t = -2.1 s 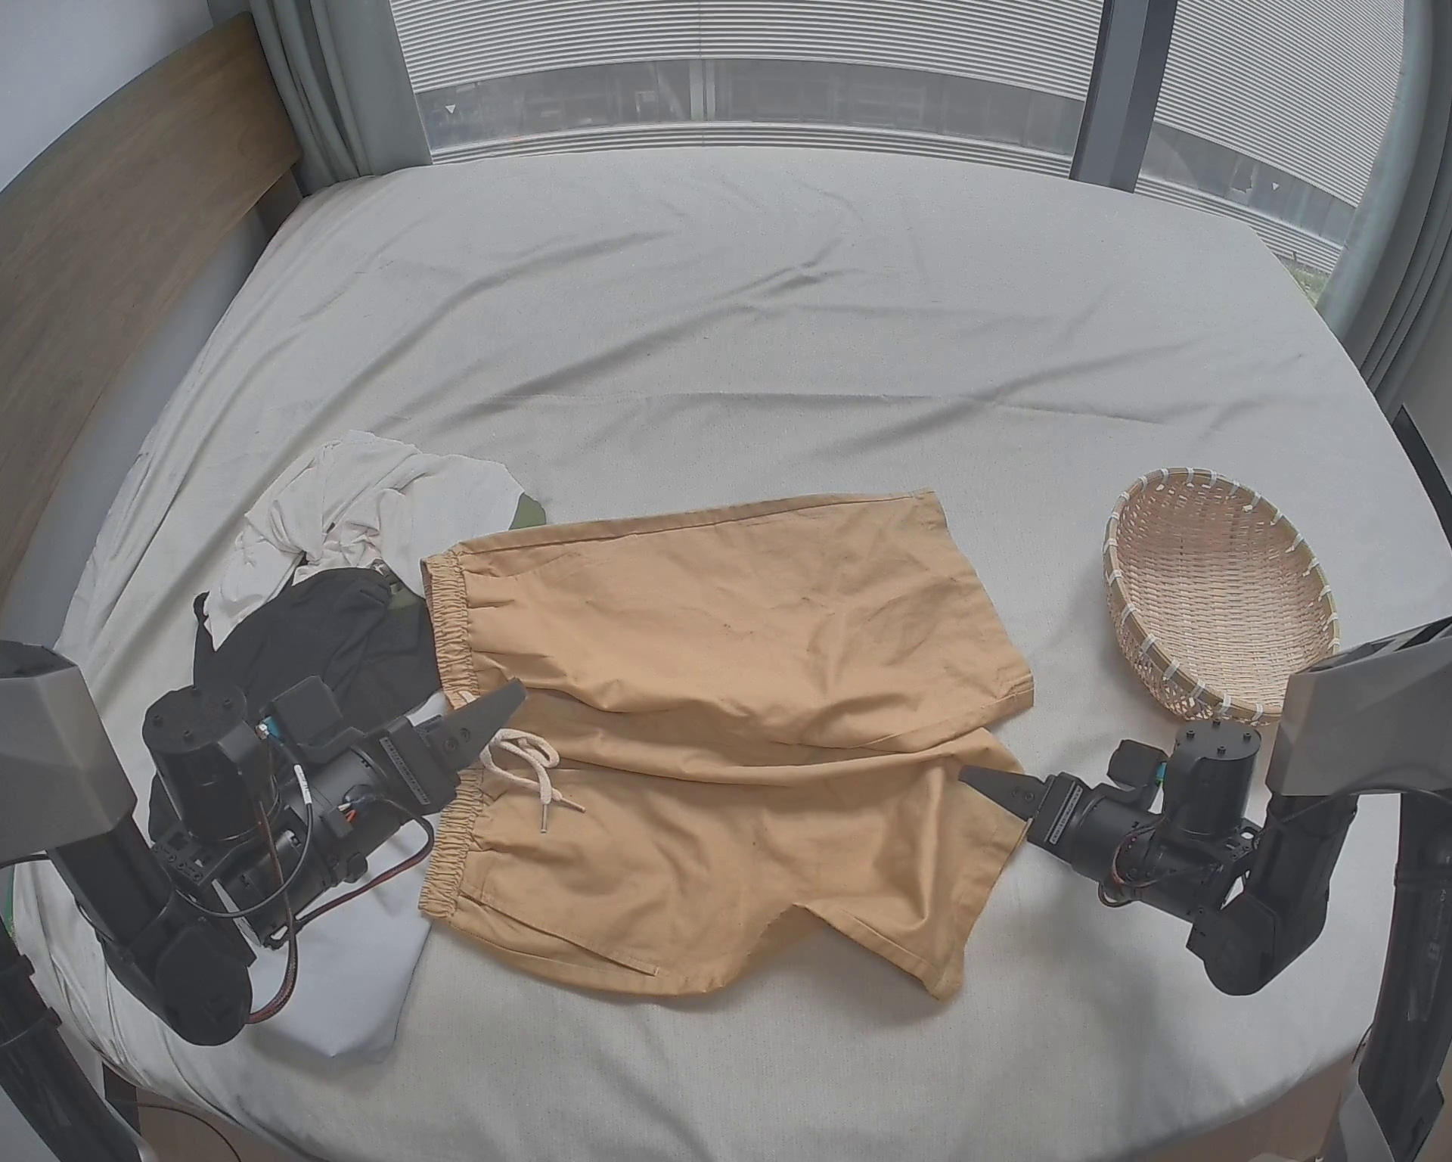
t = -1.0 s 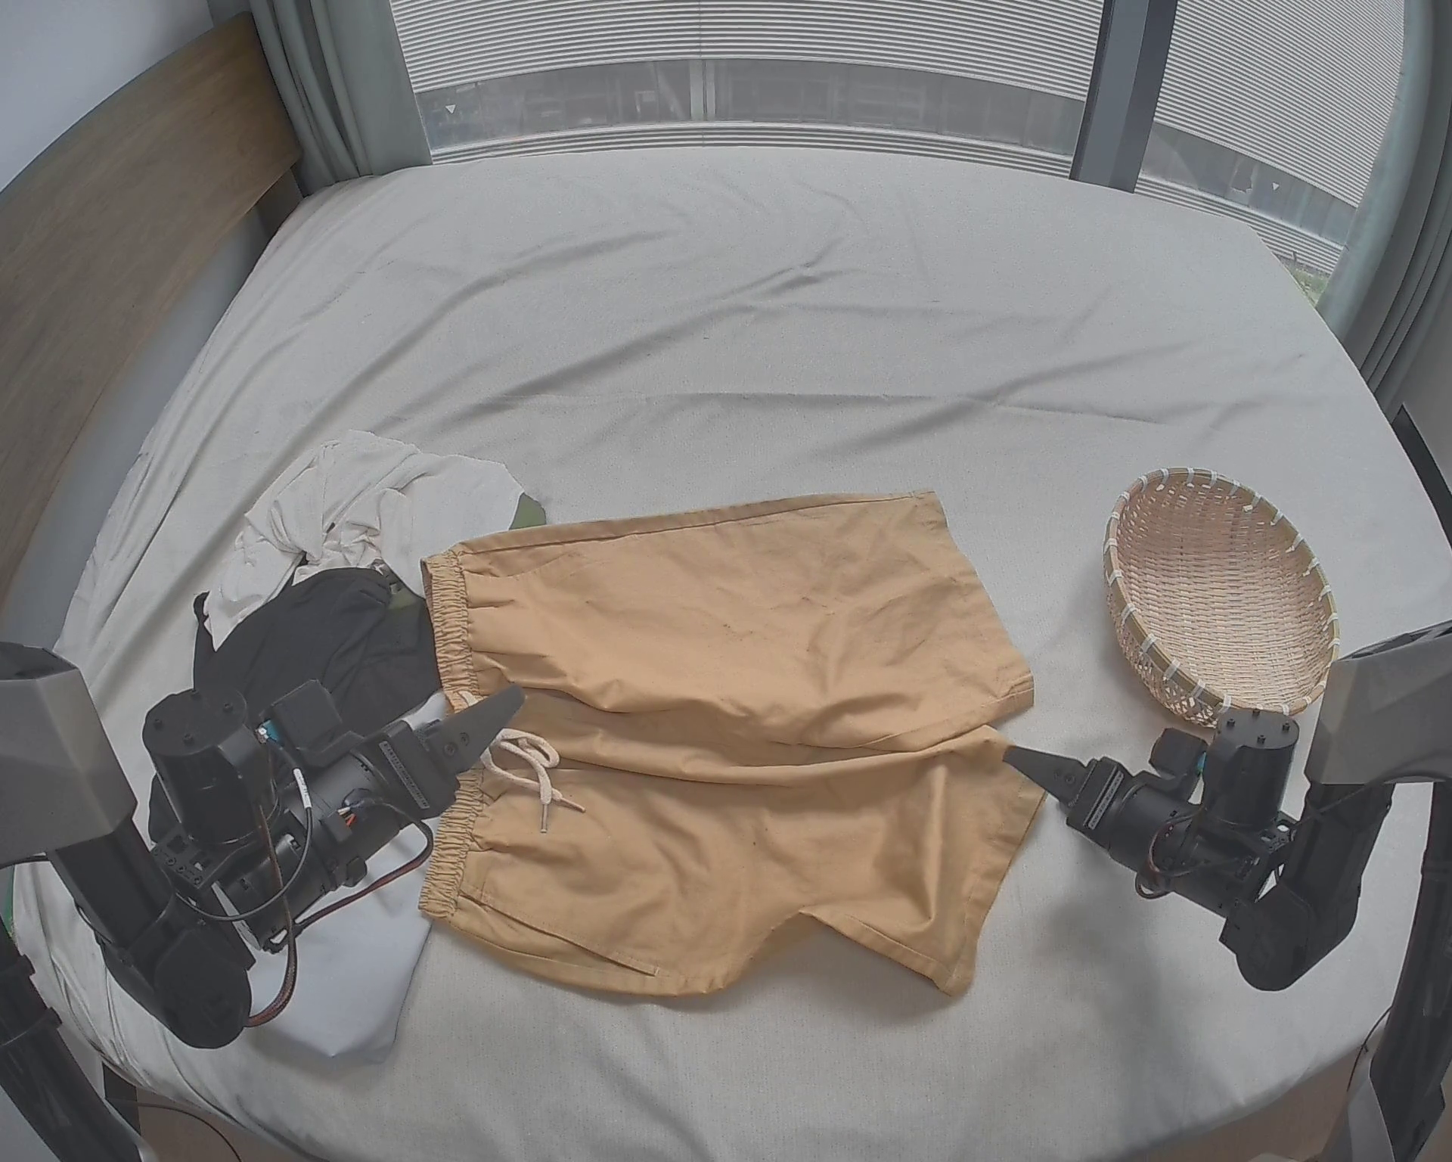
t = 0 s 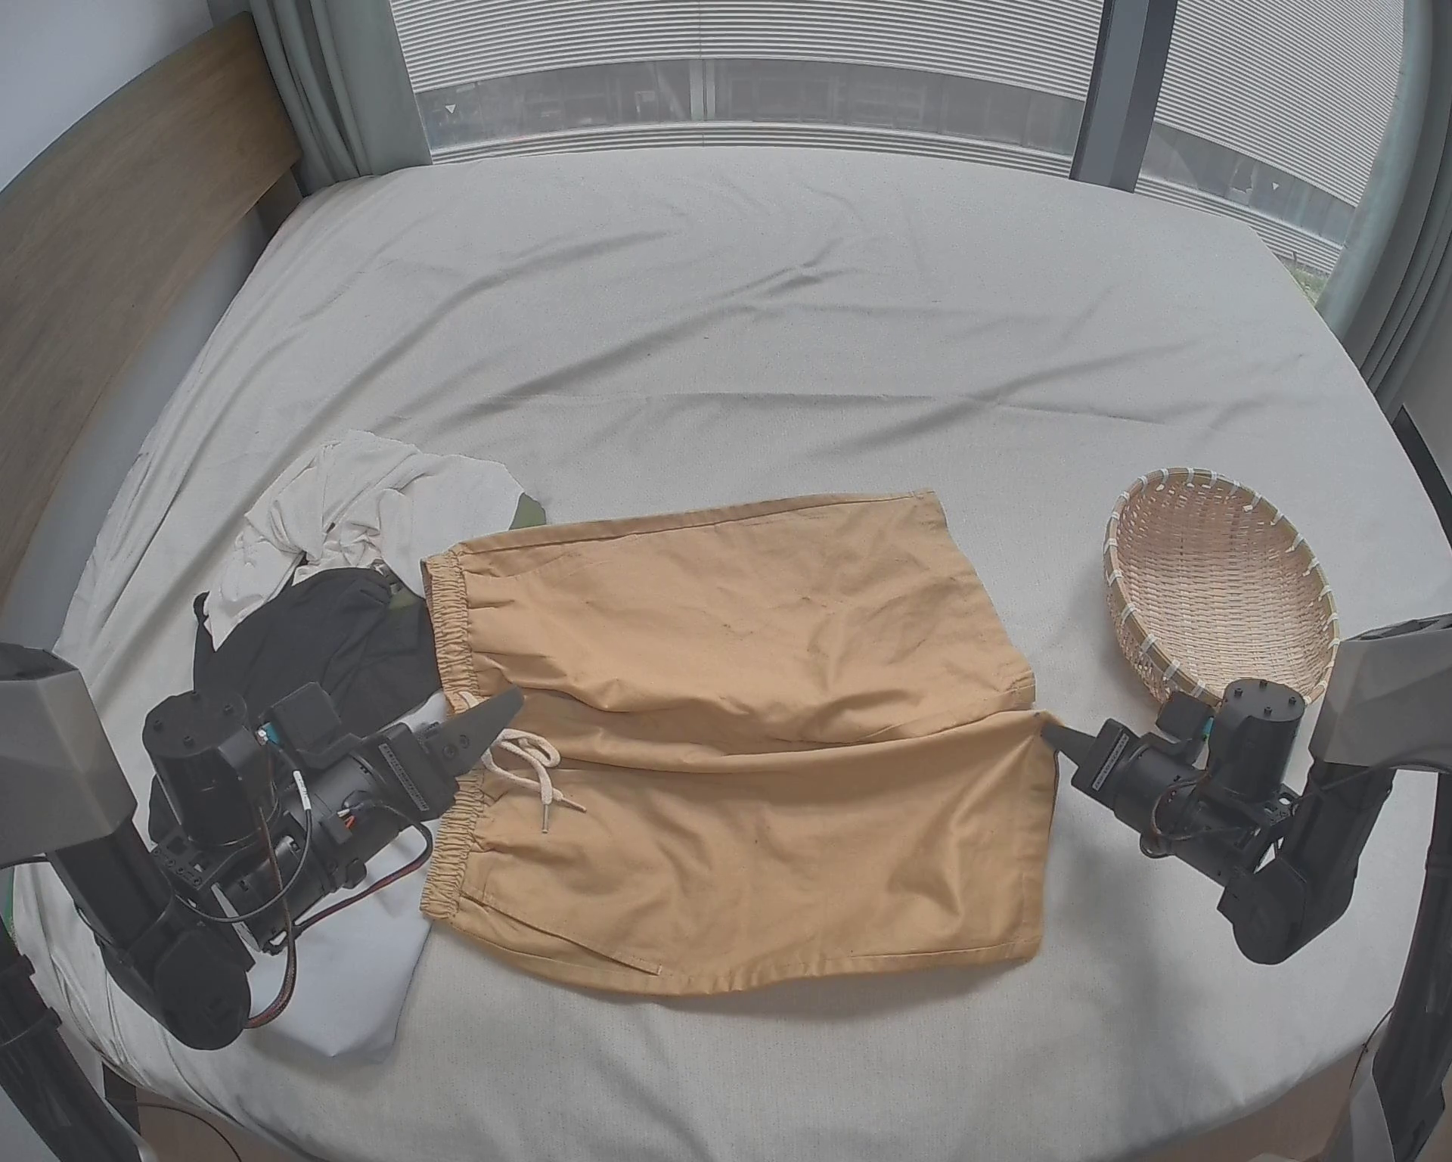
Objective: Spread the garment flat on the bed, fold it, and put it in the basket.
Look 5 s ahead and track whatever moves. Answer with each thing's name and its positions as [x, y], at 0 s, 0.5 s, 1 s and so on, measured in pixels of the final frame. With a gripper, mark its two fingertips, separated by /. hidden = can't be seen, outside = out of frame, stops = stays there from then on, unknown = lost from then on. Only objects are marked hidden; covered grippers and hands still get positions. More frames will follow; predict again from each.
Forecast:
robot's left gripper: [440, 727]/[516, 695] [414, 785]/[489, 754] [389, 887]/[468, 864] [421, 924]/[501, 904] [438, 904]/[509, 882] [462, 868]/[468, 866] [451, 851]/[457, 849] stops
robot's right gripper: [1051, 714]/[1054, 716] [1029, 696]/[1062, 716] [1055, 699]/[1110, 732] [1064, 688]/[1116, 721] [1059, 693]/[1112, 724] [1059, 715]/[1113, 746] [1030, 873]/[1097, 889] [999, 908]/[1071, 918] [1028, 908]/[1032, 908] [1069, 902]/[1073, 903] [1004, 923]/[1078, 930]

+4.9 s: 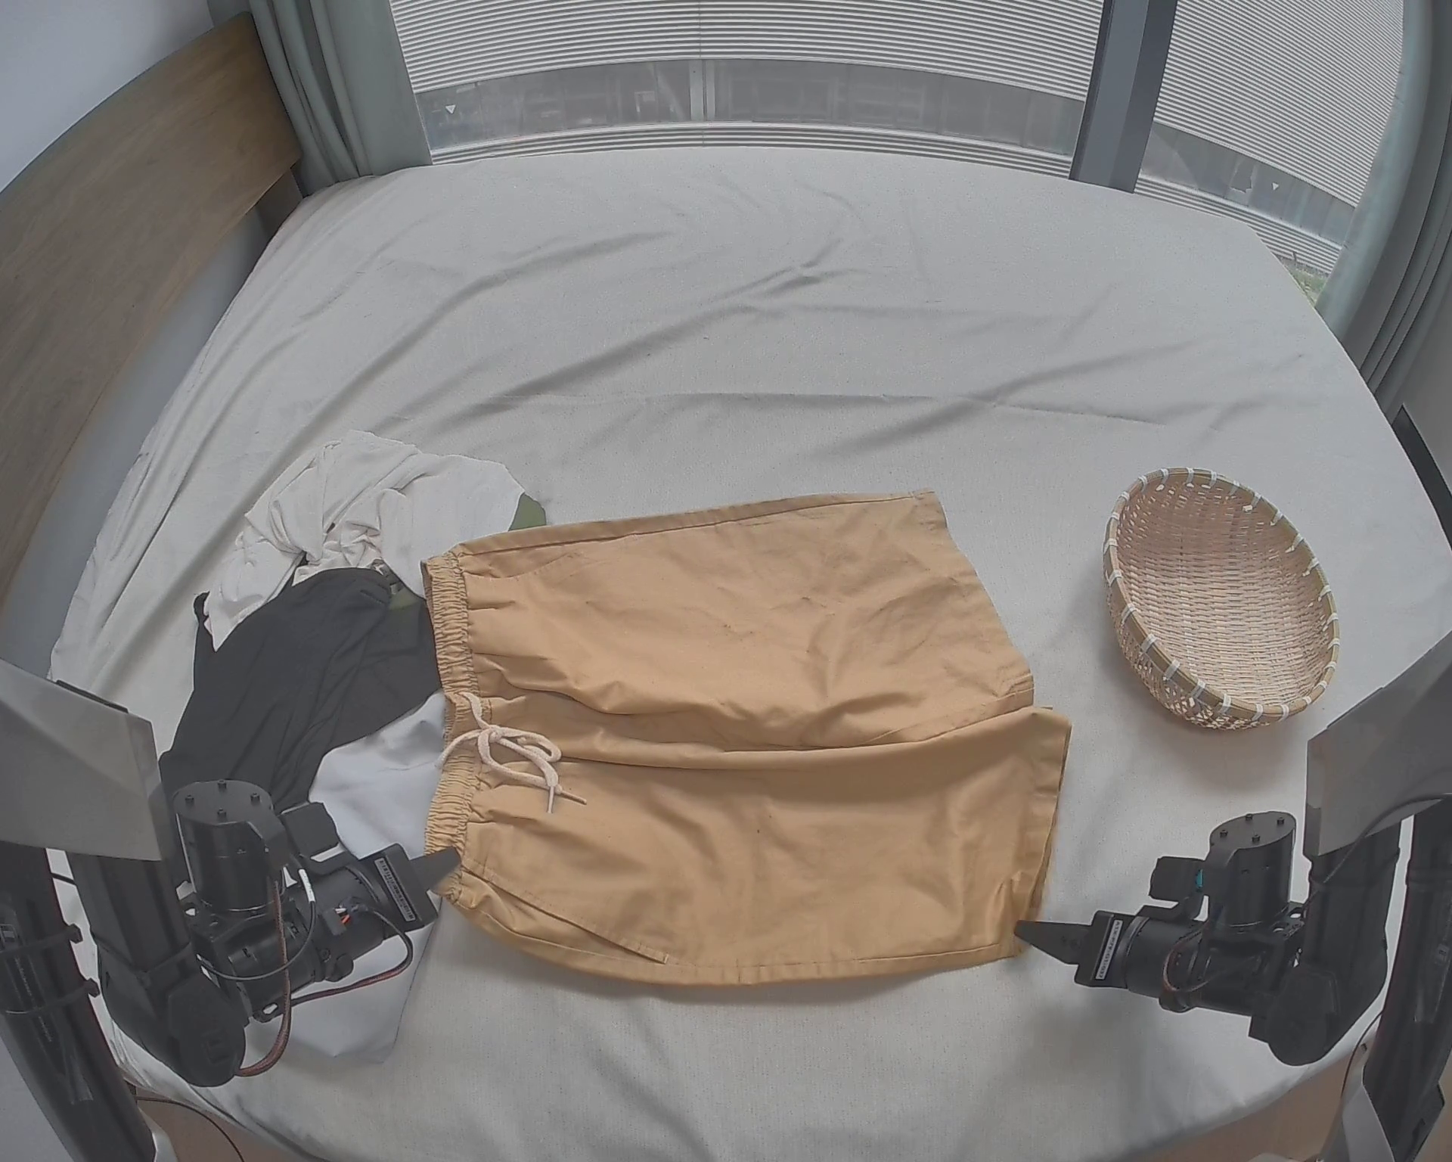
tan shorts: [740, 740] [740, 740] [745, 760] [749, 780] [753, 797] [749, 754] [738, 697] [732, 666] [740, 651] [737, 647] [728, 642]
robot's left gripper: [448, 857]/[454, 855] [448, 858]/[454, 855] [451, 877]/[457, 875] [445, 931]/[451, 929] [445, 980]/[452, 979] [429, 838]/[434, 837] [408, 777]/[413, 773] [406, 737]/[409, 732] [394, 723]/[396, 718] [385, 725]/[388, 719] [389, 688]/[392, 681]
robot's right gripper: [1017, 923]/[1082, 931] [1005, 918]/[1040, 922] [1037, 928]/[1041, 929] [1056, 971]/[1060, 971] [1059, 980]/[1063, 979] [1091, 812]/[1094, 812] [1084, 618]/[1087, 620] [1065, 578]/[1069, 580] [1045, 528]/[1048, 530] [1032, 508]/[1035, 510] [1004, 472]/[1008, 474]

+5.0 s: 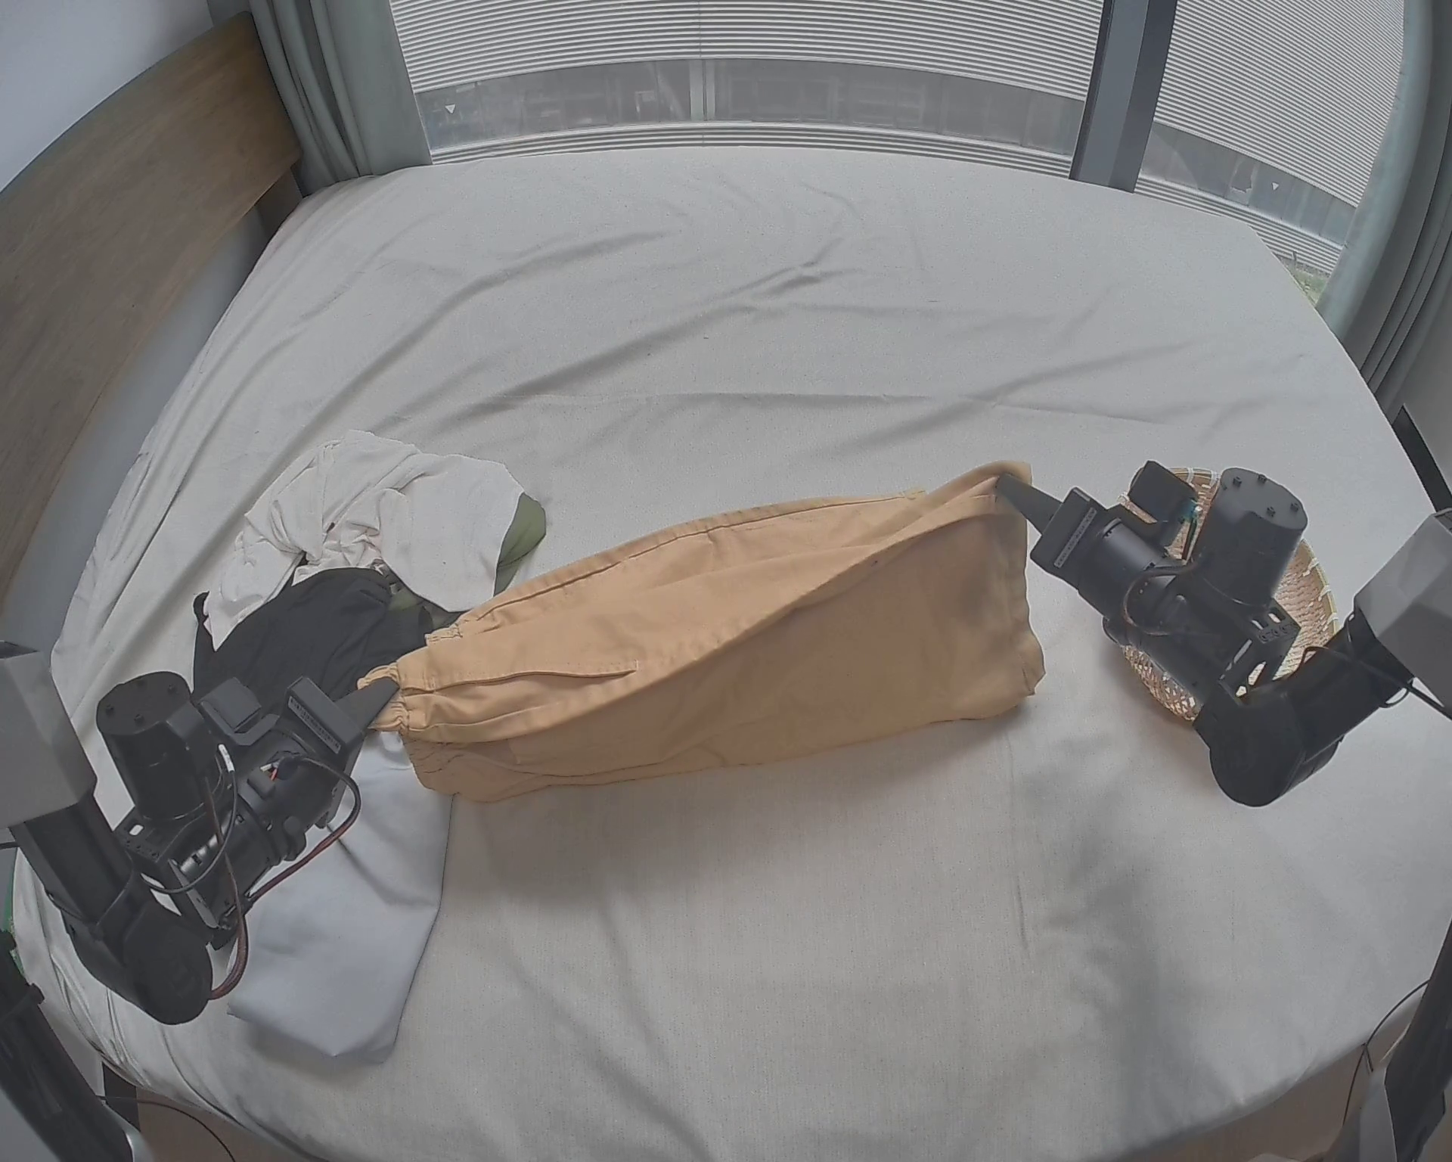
tan shorts: [728, 642] [725, 647] [721, 651] [721, 651] [721, 651] [721, 651] [721, 651] [737, 667] [776, 696] [815, 726] [846, 749]
robot's left gripper: [389, 688]/[392, 681] [405, 673]/[408, 666] [377, 693]/[413, 612] [422, 745]/[469, 672] [436, 770]/[490, 704] [432, 781]/[490, 719] [429, 785]/[488, 725] [417, 797]/[476, 736] [424, 815]/[486, 758] [469, 839]/[538, 792] [524, 829]/[595, 784]
robot's right gripper: [1004, 472]/[1008, 474] [983, 467]/[987, 469] [960, 466]/[1023, 502] [989, 633]/[1055, 667] [981, 708]/[1046, 743] [932, 638]/[995, 681] [938, 636]/[951, 647] [974, 668]/[978, 671] [1067, 742]/[1071, 745] [1084, 755]/[1113, 770] [1112, 751]/[1171, 786]

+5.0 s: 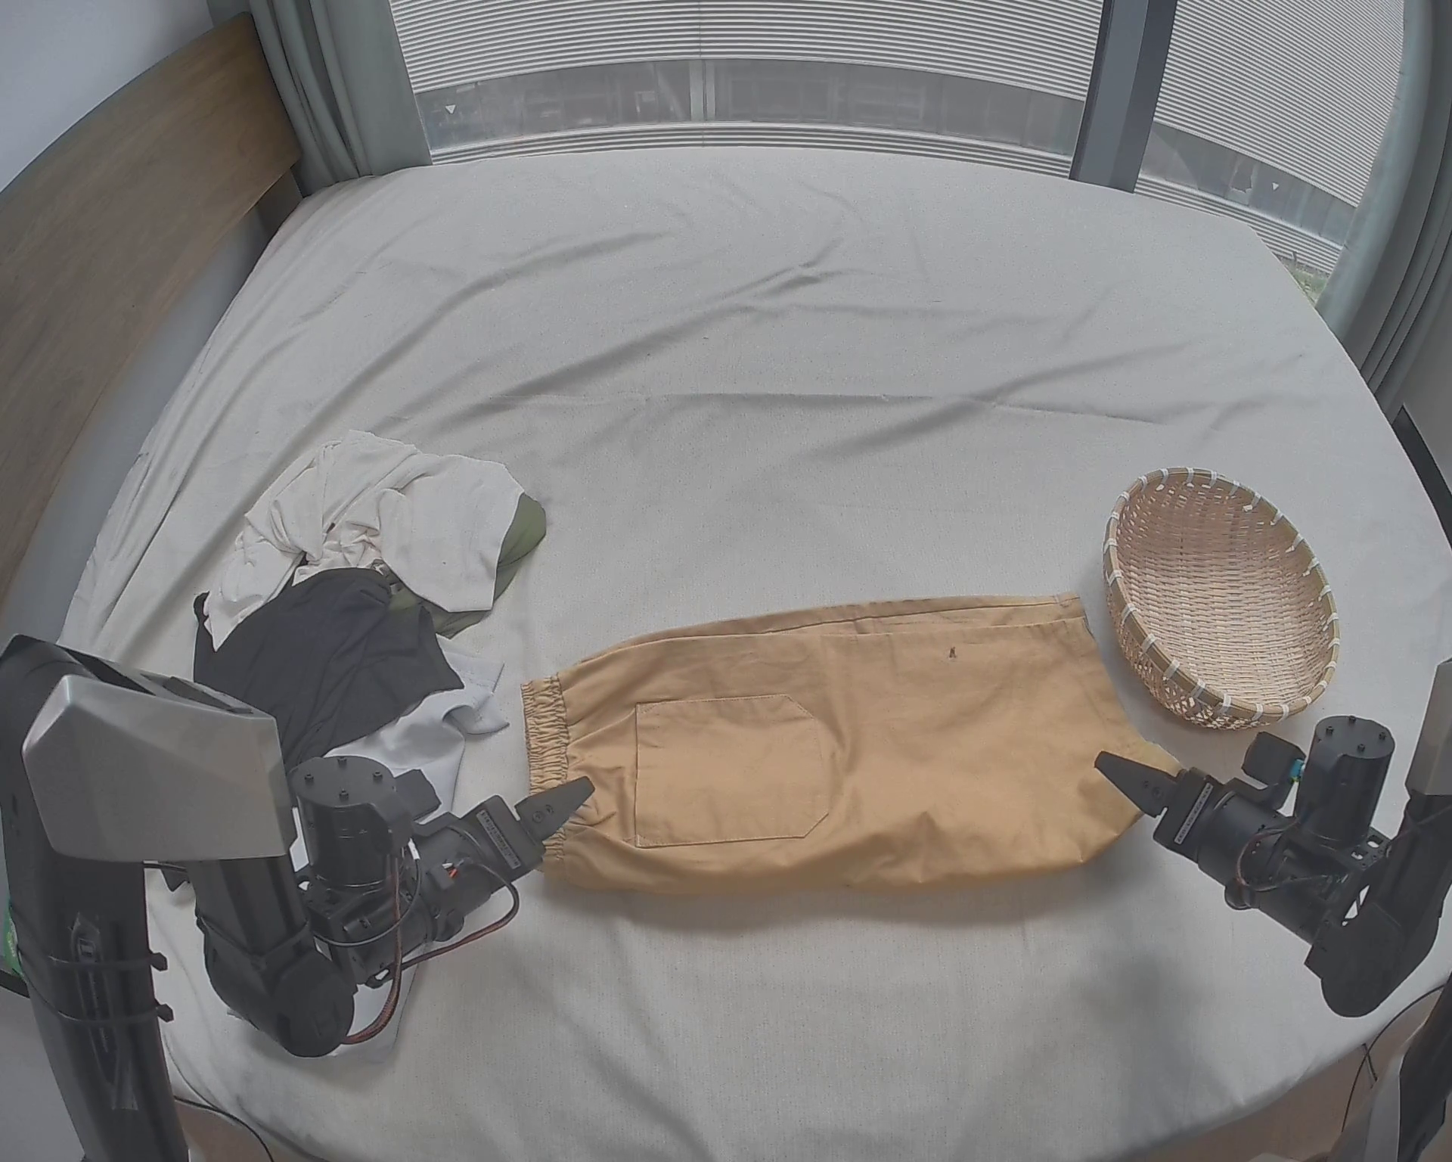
tan shorts: [846, 749] [849, 751] [830, 751] [751, 776] [746, 785] [805, 779] [852, 782] [868, 786] [876, 788] stops
robot's left gripper: [524, 829]/[595, 784] [571, 810]/[634, 767] [559, 787]/[567, 781] [449, 805]/[458, 798] [492, 767]/[501, 762] [665, 717]/[675, 713] [791, 752]/[803, 750] [862, 762]/[875, 760] [898, 784]/[911, 783] [875, 786]/[957, 783] [821, 803]/[921, 803]
robot's right gripper: [1112, 751]/[1171, 786] [1130, 740]/[1187, 776] [1125, 737]/[1182, 773] [1104, 722]/[1162, 757] [1098, 722]/[1156, 759] stops

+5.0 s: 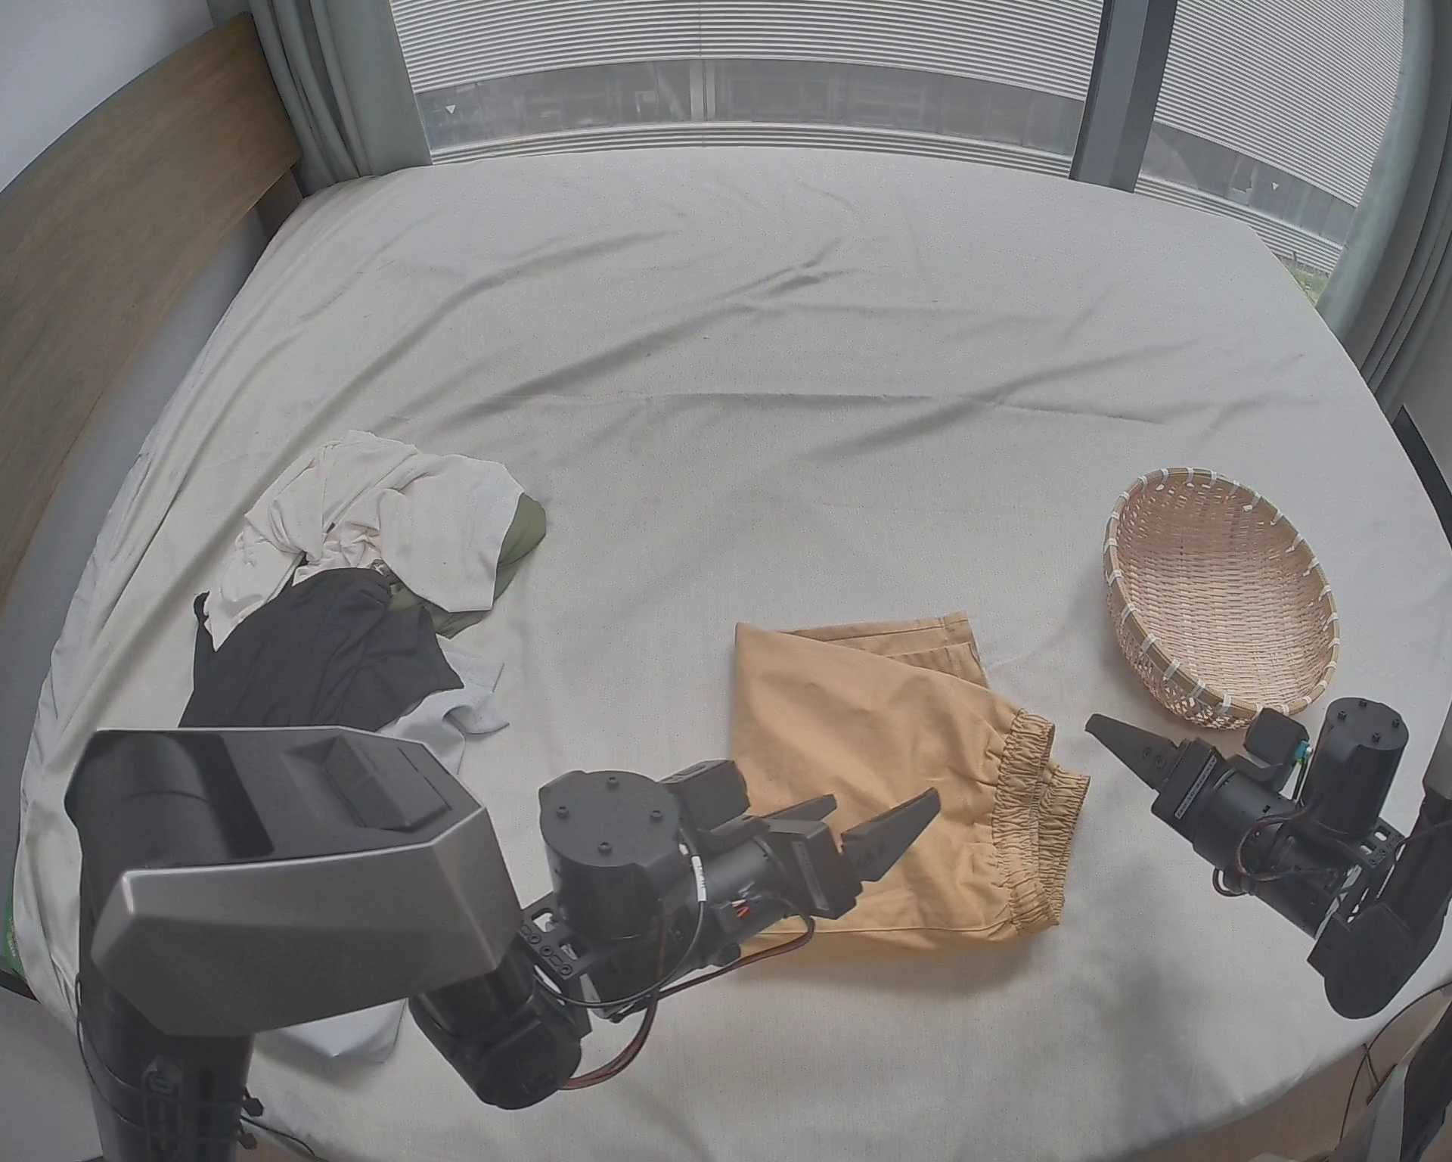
robot's left gripper: [821, 803]/[921, 803] [646, 820]/[745, 820] [446, 811]/[530, 809] [385, 789]/[478, 807] [368, 782]/[465, 808] [371, 785]/[467, 810] [377, 788]/[474, 814] [384, 793]/[482, 820] [384, 790]/[481, 818] [388, 791]/[486, 820] [395, 796]/[494, 825]
robot's right gripper: [1097, 717]/[1147, 762] [1069, 734]/[1122, 775] [1043, 756]/[1100, 791] [1025, 785]/[1088, 811] [1027, 848]/[1096, 872] [1002, 880]/[1074, 901] [962, 870]/[1035, 891] [982, 855]/[995, 858] [938, 796]/[951, 797] [960, 683]/[970, 685] [980, 787]/[993, 788]

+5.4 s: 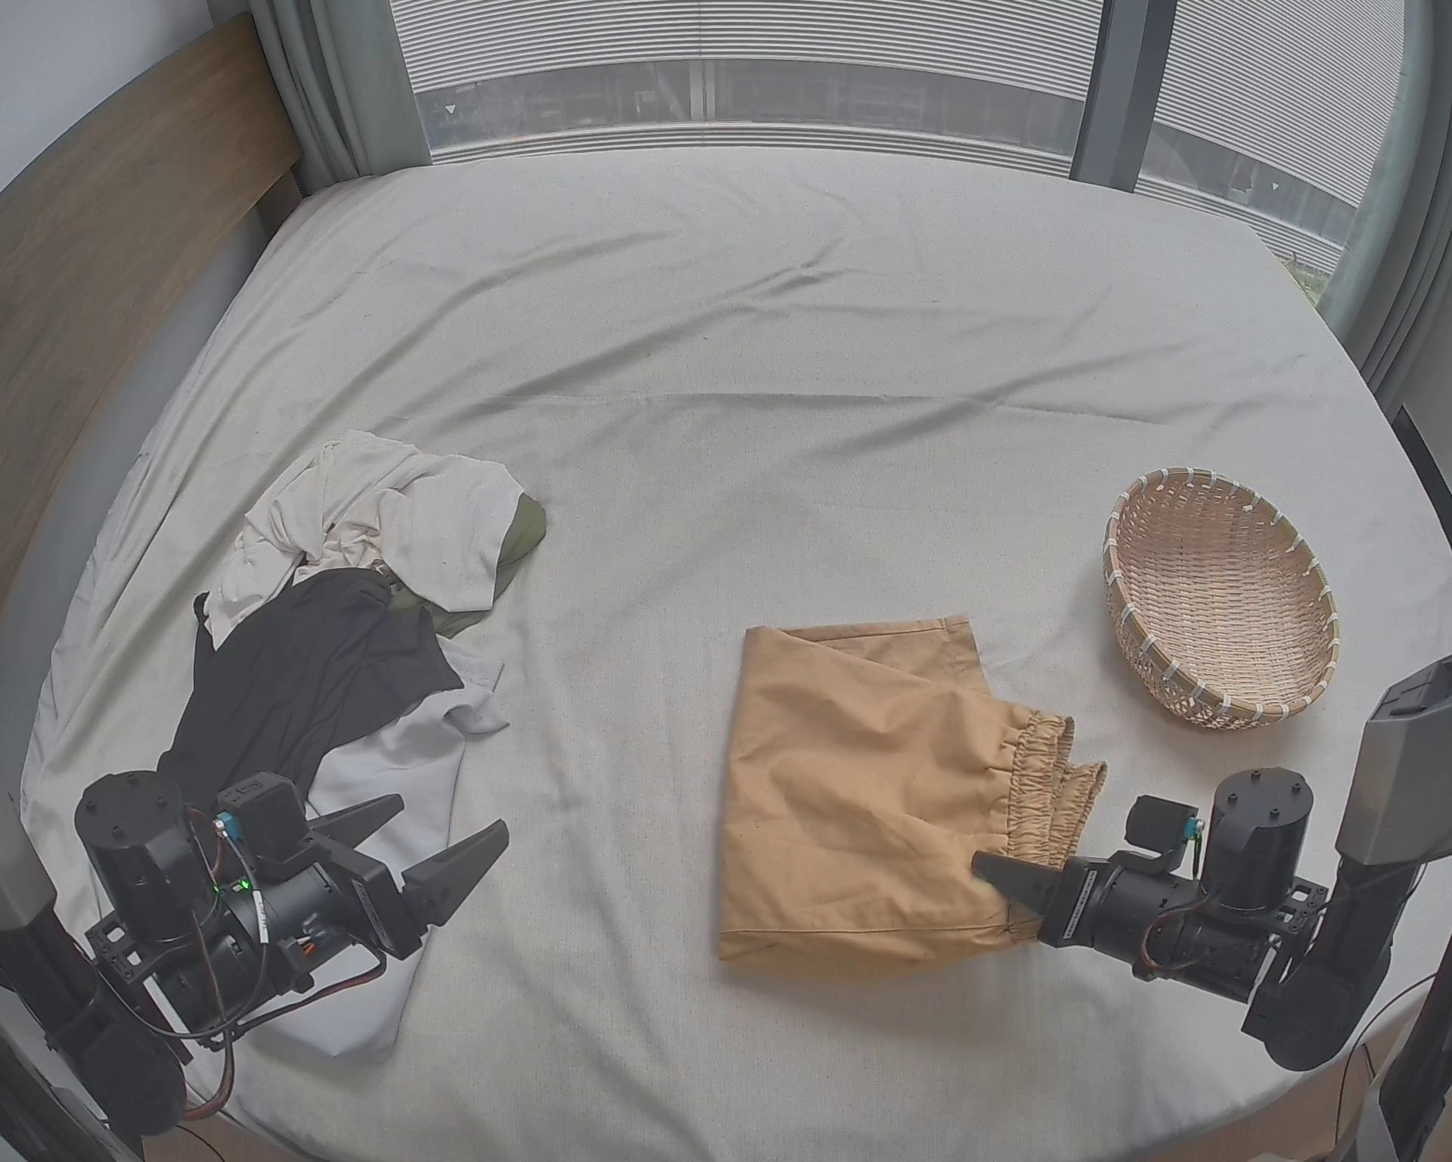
tan shorts: [887, 797] [892, 808] [889, 810] [892, 795] [904, 758] [933, 678] [985, 588] [1134, 510] [1215, 502] [1209, 539] [1205, 561]
robot's left gripper: [402, 800]/[502, 830] [410, 805]/[511, 836] [414, 809]/[515, 840] [419, 811]/[522, 842] stops
robot's right gripper: [975, 856]/[1022, 860] [985, 885]/[1060, 897] [955, 850]/[1030, 863] [953, 813]/[966, 815] [970, 704]/[982, 707] [1001, 586]/[1010, 589] [1055, 496]/[1063, 501] [1207, 432]/[1215, 440] [1278, 451]/[1286, 459] [1282, 481]/[1295, 493] [1278, 526]/[1326, 567]

